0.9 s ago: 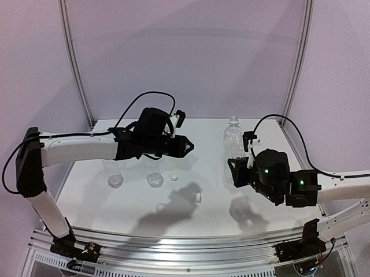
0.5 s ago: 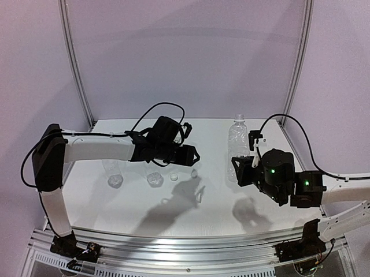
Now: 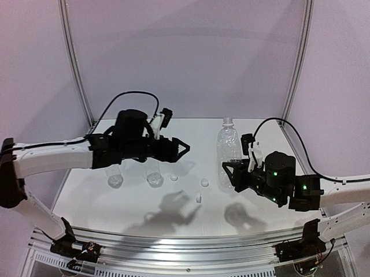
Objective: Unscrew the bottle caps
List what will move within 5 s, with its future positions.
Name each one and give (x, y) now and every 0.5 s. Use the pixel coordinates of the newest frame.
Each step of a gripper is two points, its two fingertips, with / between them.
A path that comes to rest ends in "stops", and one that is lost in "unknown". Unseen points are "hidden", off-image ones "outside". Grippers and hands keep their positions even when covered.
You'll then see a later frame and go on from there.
clear plastic bottle: (230, 155) (204, 170) (197, 178) (197, 178) (196, 177) (188, 165) (187, 168) (189, 171) stops
left gripper: (190, 148)/(180, 143) (166, 135)/(159, 123) (188, 149)/(182, 138) (193, 150)/(189, 141) (193, 149)/(189, 142) (187, 138)/(182, 133) (192, 147)/(186, 143) (196, 150)/(188, 146) (198, 148)/(187, 144) (199, 147)/(183, 142) (187, 142)/(165, 137)
right gripper: (223, 164)/(234, 160) (199, 182)/(204, 175) (193, 192)/(197, 184) (193, 193)/(197, 183) (191, 196)/(202, 174) (197, 181)/(214, 161) (204, 172)/(224, 155) (206, 169)/(226, 154) (207, 169)/(227, 154) (207, 169)/(228, 154) (214, 165)/(236, 153)

